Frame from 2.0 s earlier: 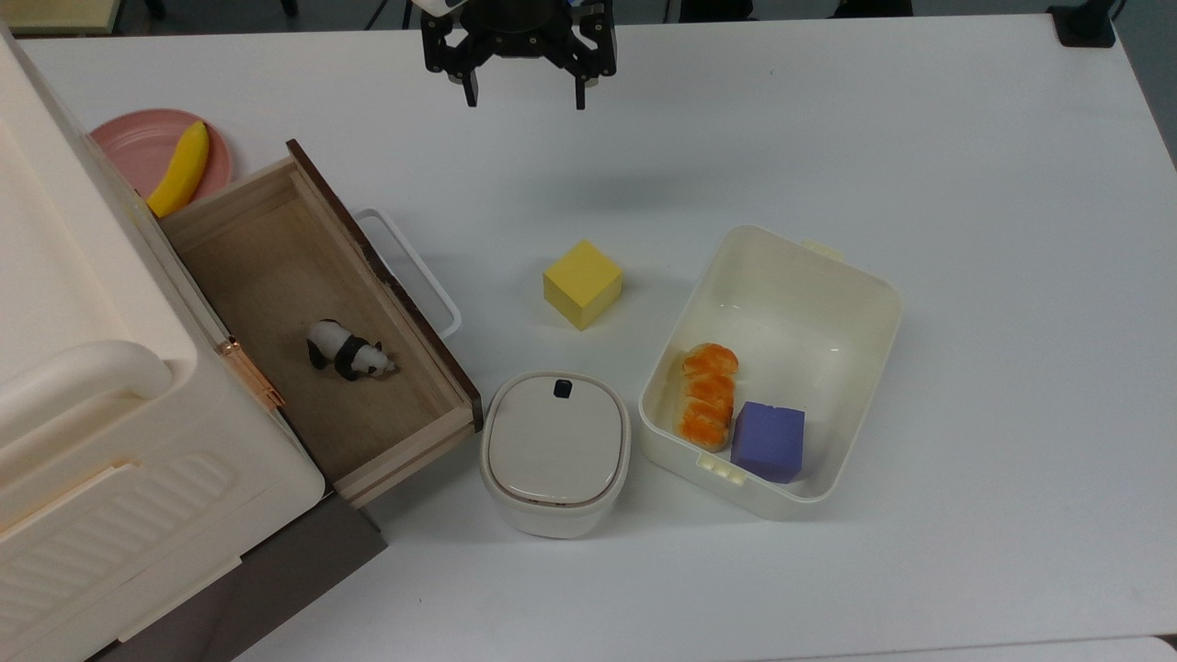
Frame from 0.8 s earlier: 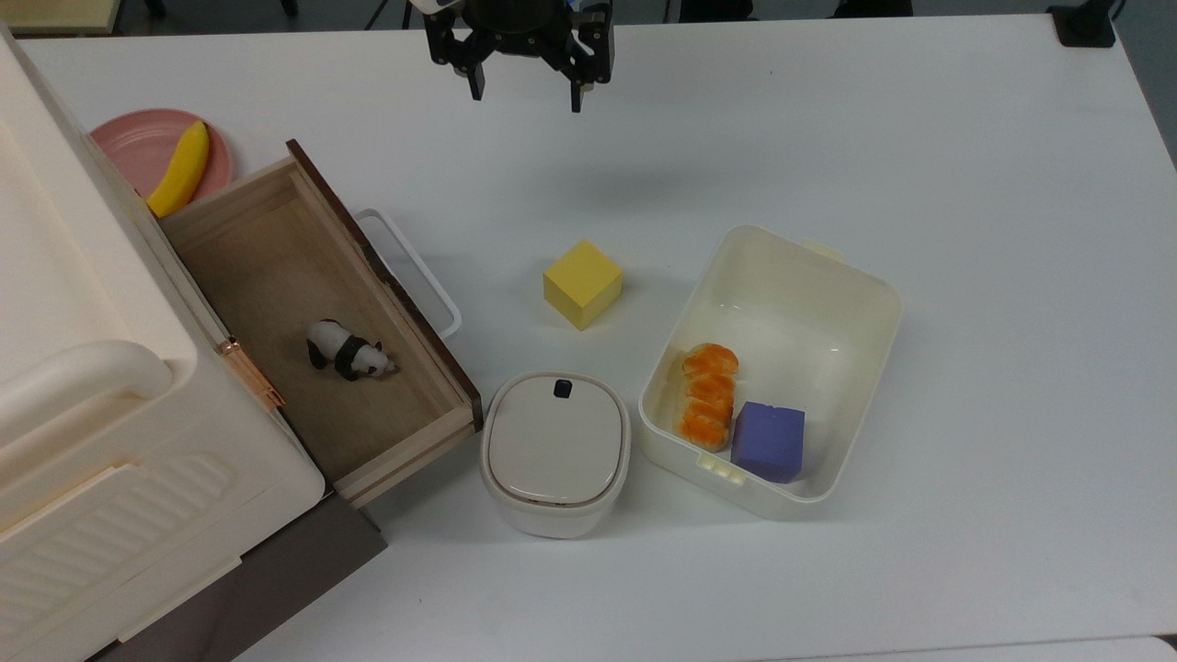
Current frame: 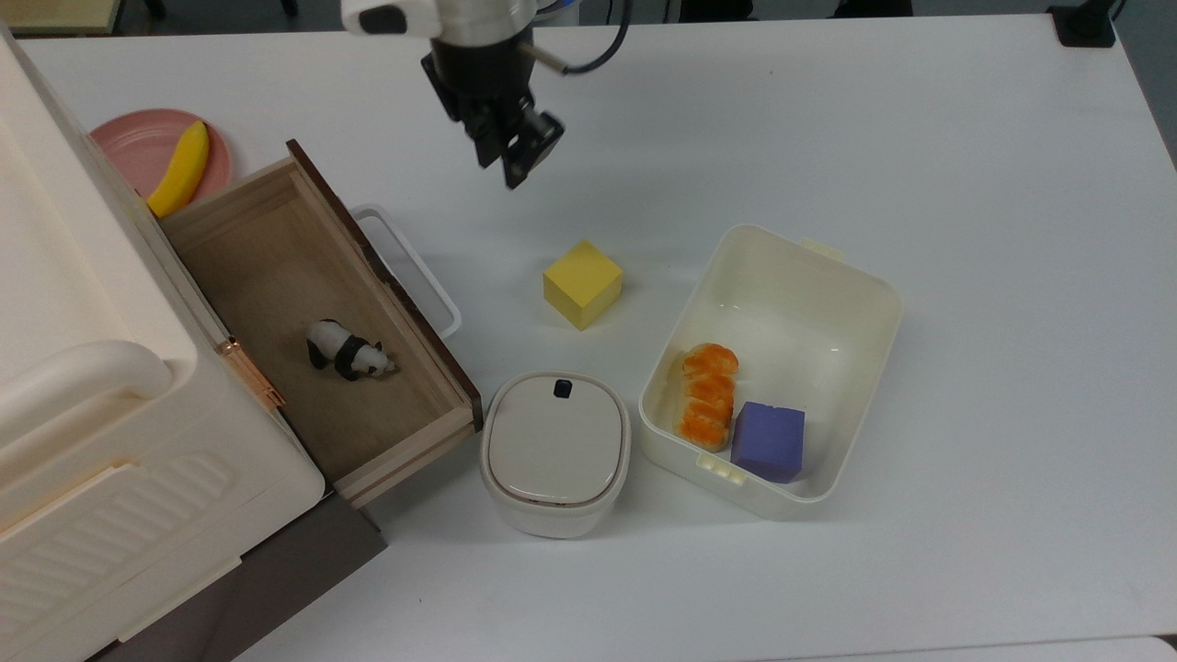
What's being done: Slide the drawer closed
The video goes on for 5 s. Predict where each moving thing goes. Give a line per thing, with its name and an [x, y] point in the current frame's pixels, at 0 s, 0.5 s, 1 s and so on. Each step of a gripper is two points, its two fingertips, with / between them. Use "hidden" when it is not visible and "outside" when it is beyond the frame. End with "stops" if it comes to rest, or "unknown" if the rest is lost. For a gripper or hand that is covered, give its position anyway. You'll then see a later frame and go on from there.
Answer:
wooden drawer with white handle: [309, 329] [309, 329] [304, 332] [267, 348] [232, 363] [186, 376] [195, 374] [231, 364] [243, 362] stops
toy panda: [349, 351] [349, 351] [345, 351] [308, 370] [272, 386] [221, 400] [233, 394] [270, 383] [281, 381] stops
large cream storage box: [107, 390] [107, 390] [107, 390] [101, 392] [80, 404] [36, 435] [33, 438] [39, 444] stops
dark brown cabinet: [147, 474] [147, 474] [147, 474] [143, 475] [122, 480] [75, 489] [72, 489] [80, 494] stops
gripper: [491, 161]/[517, 181] [451, 227]/[459, 238] [400, 270]/[407, 281] [364, 296]/[369, 307] [333, 311]/[338, 322] [280, 327]/[286, 338] [288, 323]/[297, 335] [329, 309]/[340, 322] [341, 308]/[352, 321] stops

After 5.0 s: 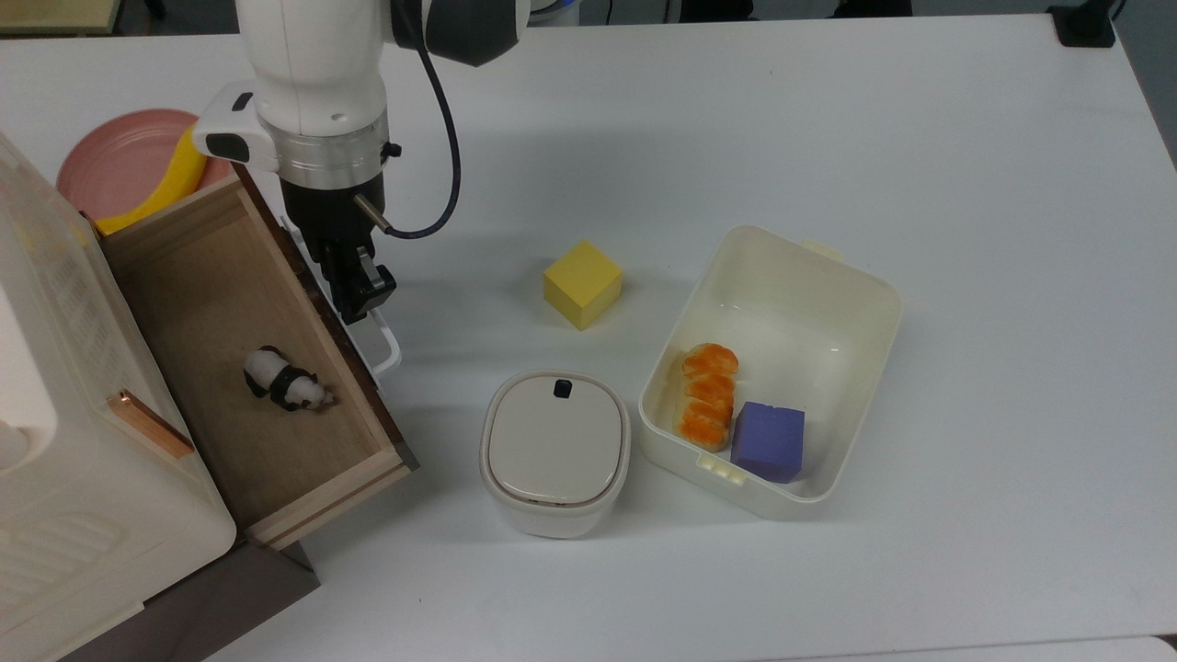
gripper: [346, 306]/[356, 319] [343, 304]/[357, 316] [340, 298]/[355, 311] [339, 298]/[352, 310] [327, 297]/[339, 310] stops

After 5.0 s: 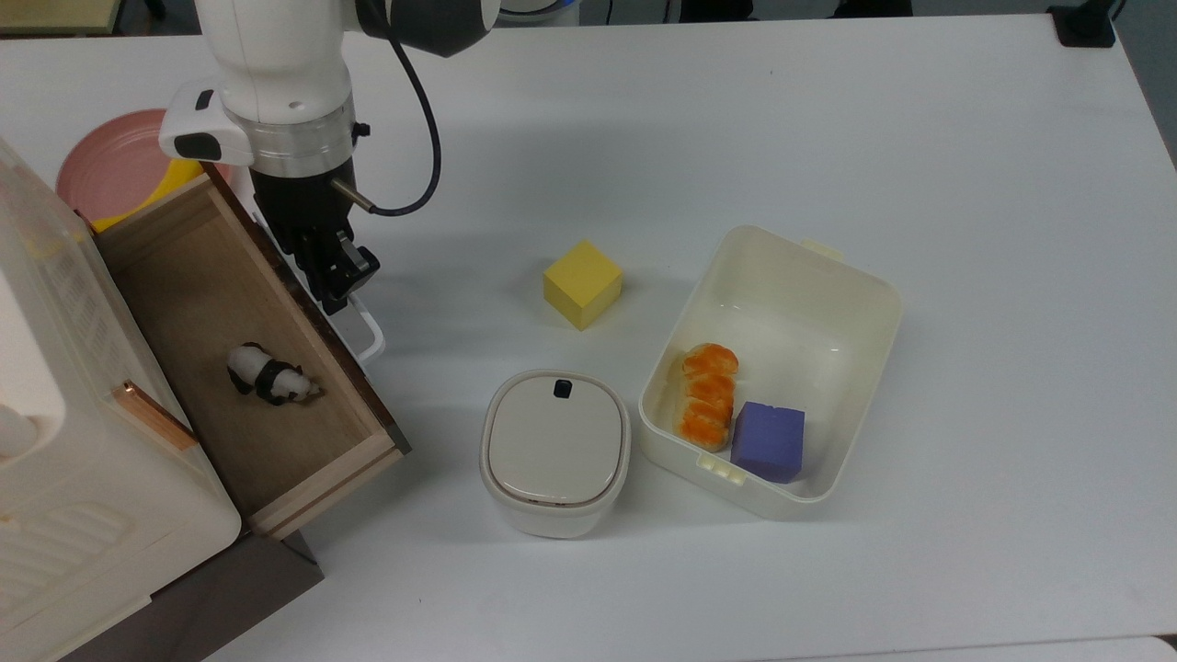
wooden drawer with white handle: [234, 355] [232, 353] [233, 353] [235, 351] [235, 349] [220, 343] [195, 344] stops
toy panda: [272, 375] [270, 373] [272, 372] [276, 368] [276, 366] [258, 362] [230, 370] stops
gripper: [323, 294]/[337, 307] [322, 291]/[335, 304] [324, 292]/[337, 304] [325, 288]/[339, 300] [324, 287]/[338, 298] [295, 264]/[311, 276] [238, 243]/[255, 256] [256, 245]/[274, 257] [252, 237]/[271, 249] [274, 177]/[333, 202] [318, 179]/[407, 203]

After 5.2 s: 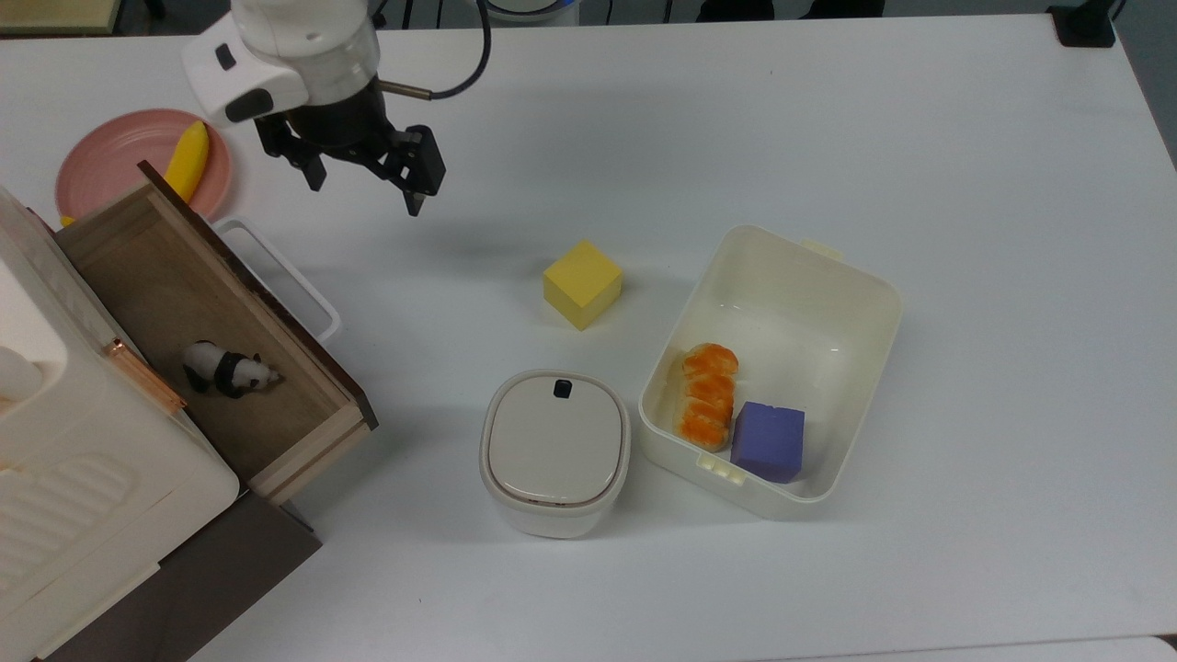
wooden drawer with white handle: [195, 344] [195, 344] [195, 344] [195, 344] [195, 344] [195, 344] [152, 390] [103, 442] stops
gripper: [323, 182]/[412, 206] [350, 204]/[431, 227] [345, 236]/[420, 269] [344, 238]/[417, 270] [363, 281]/[377, 291] [357, 305]/[365, 312] [305, 343]/[313, 350] [225, 362]/[233, 370] [219, 353]/[237, 371] [319, 196]/[413, 220] [366, 169]/[465, 177]

